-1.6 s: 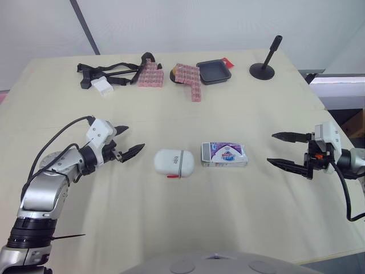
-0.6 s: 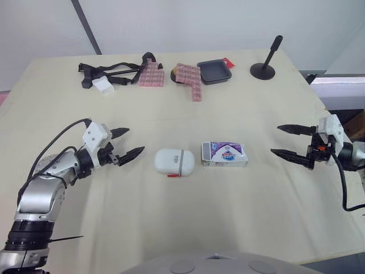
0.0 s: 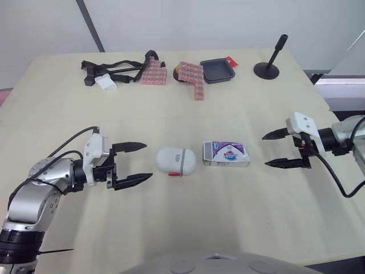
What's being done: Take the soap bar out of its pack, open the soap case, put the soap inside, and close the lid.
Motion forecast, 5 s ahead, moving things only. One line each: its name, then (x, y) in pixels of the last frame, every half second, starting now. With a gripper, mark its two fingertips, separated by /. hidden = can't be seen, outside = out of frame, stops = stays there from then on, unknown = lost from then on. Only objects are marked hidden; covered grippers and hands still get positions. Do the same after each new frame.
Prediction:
purple and white soap pack: (225, 154) (225, 154) (224, 154) (223, 153) (224, 152) (231, 152) (243, 155) (251, 155) (267, 153) (284, 136) (294, 118)
green soap bar: hidden hidden hidden hidden (217, 154) (223, 155) (234, 158) (236, 160) stops
left gripper: (147, 146)/(153, 174) (151, 148)/(157, 177) (154, 149)/(161, 180) (154, 149)/(162, 179) (155, 149)/(163, 178) (155, 148)/(163, 178) (155, 149)/(162, 179) (155, 151)/(161, 181) (156, 150)/(162, 181) (157, 149)/(163, 180) (159, 146)/(166, 176)
right gripper: (262, 139)/(265, 163) (247, 140)/(250, 166) (236, 142)/(238, 166) (235, 143)/(235, 162) (237, 143)/(235, 159) (245, 143)/(243, 158) (260, 145)/(259, 162) (267, 143)/(267, 161) (285, 141)/(284, 160) (304, 131)/(298, 146) (309, 122)/(298, 129)

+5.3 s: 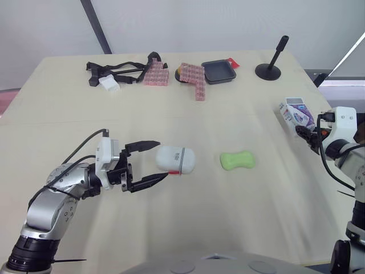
purple and white soap pack: (297, 117) (295, 123) (295, 126) stops
left gripper: (160, 143)/(169, 173) (162, 144)/(170, 175) (163, 143)/(171, 175) (161, 141)/(168, 172) (162, 138)/(163, 168) (170, 142)/(167, 170) (172, 143)/(169, 171) (173, 144)/(170, 172) stops
right gripper: (307, 123)/(296, 127) (304, 126)/(292, 130) (297, 118)/(283, 127) (274, 136)/(265, 162) (265, 156)/(263, 186) (263, 161)/(262, 191) (263, 163)/(263, 194) stops

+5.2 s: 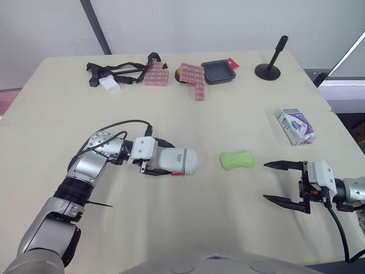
white soap case body with red tab: (173, 161) (185, 152) (201, 147) (204, 150) (204, 151) stops
white soap case lid: (191, 162) (206, 152) (225, 147) (227, 150) (227, 151) (228, 152) (234, 155) (246, 157) (278, 151) (291, 154) (283, 149)
left gripper: (175, 147)/(172, 172) (187, 137)/(186, 166) (202, 131)/(204, 162) (205, 134)/(206, 164) (205, 135)/(206, 165) stops
right gripper: (263, 164)/(263, 195) (254, 151)/(251, 172) (232, 142)/(225, 146) (225, 147)/(220, 147) (225, 148)/(220, 148) (226, 149)/(221, 149) (231, 152)/(228, 152) (242, 154)/(239, 155) (273, 149)/(270, 149) (286, 152)/(283, 152) (278, 148)/(275, 147)

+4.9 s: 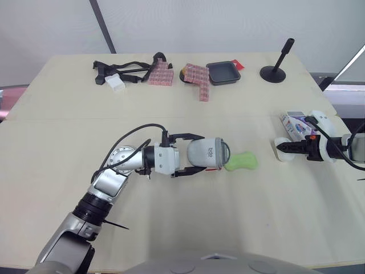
white soap case body with red tab: (205, 152) (205, 152) (200, 154) (195, 156) (190, 158) (192, 160) (191, 160) (190, 159) (187, 158) (168, 152) (165, 153)
white soap case lid: (284, 149) (280, 151) (277, 149) stops
grey ribbed soap tray: (210, 153) (209, 153) (204, 154) (199, 156) (193, 159) (195, 161) (195, 160) (197, 160) (201, 160) stops
left gripper: (205, 137)/(206, 167) (204, 136)/(206, 167) (200, 139)/(201, 168) (195, 142)/(195, 169) (190, 144)/(188, 170) (192, 147)/(190, 172) (191, 147)/(189, 171) (189, 146)/(187, 169) (185, 144)/(183, 168) (168, 139)/(165, 163) (167, 139)/(163, 165)
right gripper: (279, 148)/(276, 147) (274, 148)/(270, 147) (270, 161)/(265, 179) (267, 170)/(262, 200) (265, 175)/(259, 204) (263, 164)/(254, 189) stops

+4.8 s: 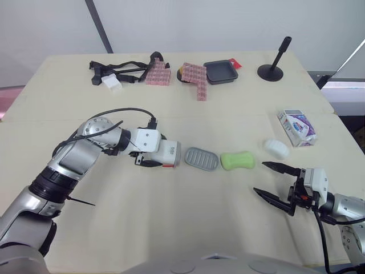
green soap bar: (237, 160) (237, 160) (237, 160) (237, 160) (237, 160) (237, 160) (237, 160) (237, 160) (237, 160) (223, 151) (210, 150)
left gripper: (167, 139)/(163, 164) (167, 140)/(162, 166) (168, 138)/(163, 166) (160, 136)/(162, 165) (142, 152)/(151, 182) (141, 170)/(147, 203) (139, 159)/(146, 191) (137, 153)/(143, 183) (137, 152)/(143, 183) (136, 148)/(142, 179) (137, 145)/(143, 174)
right gripper: (262, 163)/(253, 188) (262, 163)/(254, 188) (263, 163)/(255, 189) (263, 157)/(256, 185) (253, 145)/(251, 174) (233, 146)/(234, 173) (228, 147)/(230, 173) (230, 148)/(232, 173) (231, 152)/(233, 169) (219, 143)/(218, 159) (208, 141)/(204, 157)

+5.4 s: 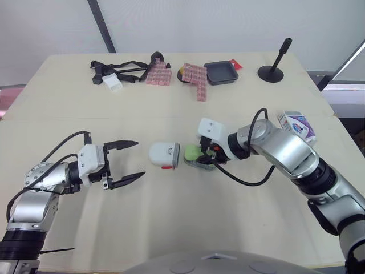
left gripper: (139, 143)/(145, 172) (141, 141)/(147, 170) (143, 139)/(149, 168) (149, 137)/(151, 166) (156, 139)/(153, 167) (159, 141)/(155, 169) (161, 141)/(157, 168) (163, 143)/(159, 169) (164, 142)/(160, 168) stops
right gripper: (200, 145)/(196, 160) (209, 145)/(204, 164) (218, 144)/(211, 168) (230, 156)/(222, 182) (237, 168)/(227, 194) (238, 168)/(227, 194) (236, 168)/(226, 195) (236, 167)/(225, 194) (226, 158)/(217, 184) (217, 149)/(209, 174) (210, 142)/(202, 166)

